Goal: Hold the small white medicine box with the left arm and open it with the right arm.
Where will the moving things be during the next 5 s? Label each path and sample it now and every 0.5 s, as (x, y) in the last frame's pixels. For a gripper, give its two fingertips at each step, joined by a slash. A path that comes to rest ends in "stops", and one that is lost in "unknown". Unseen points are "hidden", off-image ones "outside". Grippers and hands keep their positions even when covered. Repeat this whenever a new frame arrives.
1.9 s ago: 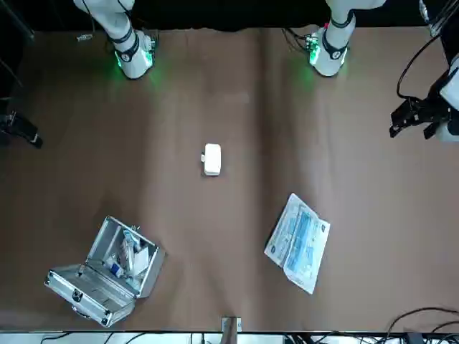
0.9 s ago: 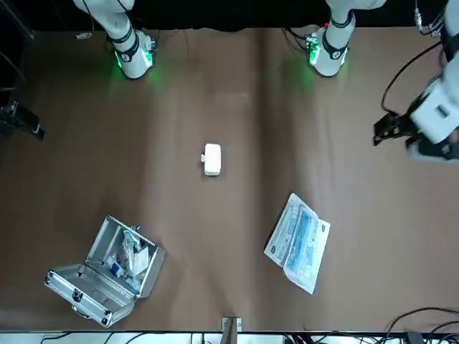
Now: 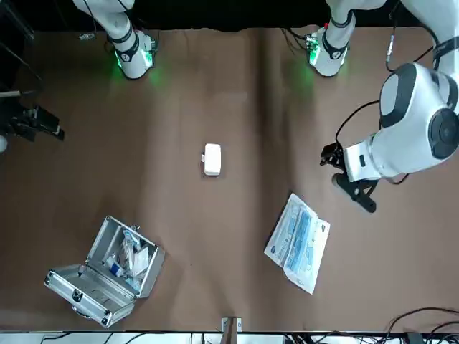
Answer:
left gripper: (64, 134)/(62, 138) (102, 154)/(101, 158) (135, 161)/(135, 165) (162, 165)/(162, 169) (179, 162)/(179, 165) (192, 160)/(192, 162) (196, 158)/(196, 161) (199, 155)/(199, 158) stops
right gripper: (321, 164)/(341, 182) (307, 165)/(322, 191) (290, 166)/(299, 195) (274, 166)/(278, 197) (265, 164)/(262, 194) (254, 162)/(247, 192) (241, 164)/(234, 192) (232, 166)/(224, 191) (227, 168)/(219, 191) (221, 168)/(214, 189) (220, 168)/(213, 188)

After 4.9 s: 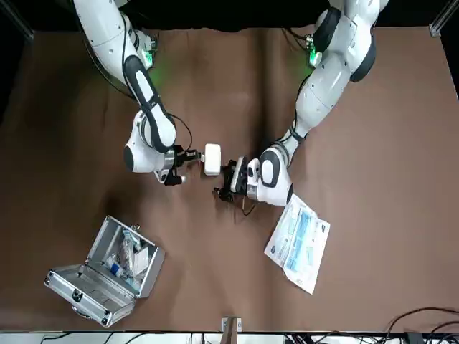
right gripper: (220, 168)/(214, 188) (219, 167)/(212, 186) (217, 168)/(211, 183) (216, 168)/(211, 180) stops

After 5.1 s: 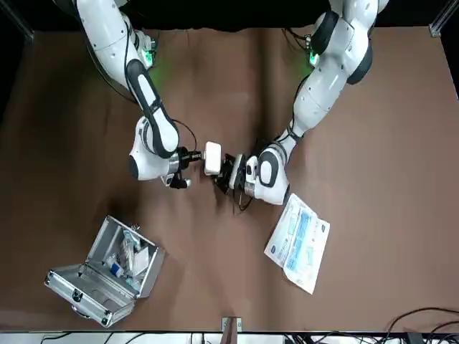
left gripper: (205, 154)/(205, 157) (207, 153)/(207, 156) (211, 151)/(211, 154) (214, 150)/(214, 153) (216, 149)/(216, 152) (218, 148)/(218, 150) (221, 146)/(221, 149) (224, 146)/(224, 149) (227, 146)/(227, 149) (230, 147)/(230, 150) (232, 148)/(232, 150)
right gripper: (215, 169)/(212, 177) (215, 169)/(212, 177) (215, 169)/(212, 177) (215, 169)/(212, 177) (217, 169)/(212, 179) (222, 166)/(214, 184) (230, 165)/(221, 187) (240, 164)/(231, 189) (258, 164)/(246, 188) (277, 167)/(265, 194) (297, 173)/(295, 207)

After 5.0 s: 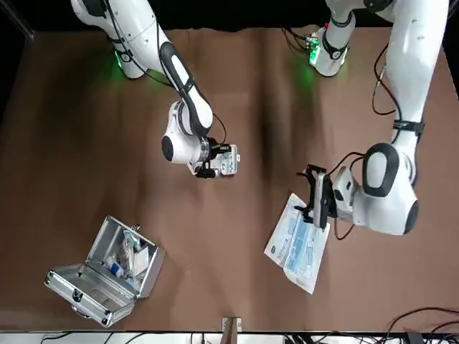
left gripper: (232, 148)/(232, 150) (232, 148)/(232, 150) (232, 148)/(232, 150) (231, 148)/(231, 150) (215, 147)/(215, 150) (200, 147)/(200, 150) (173, 146)/(173, 150) (128, 141)/(128, 145) (100, 141)/(100, 145) (80, 134)/(79, 139) (61, 116)/(60, 120)
right gripper: (297, 173)/(295, 207) (317, 171)/(325, 204) (333, 170)/(350, 189) (351, 162)/(375, 174) (362, 158)/(389, 166) (372, 153)/(402, 158) (378, 150)/(411, 153) (378, 148)/(412, 150) (381, 149)/(416, 150) (385, 150)/(419, 150) (387, 148)/(421, 148)

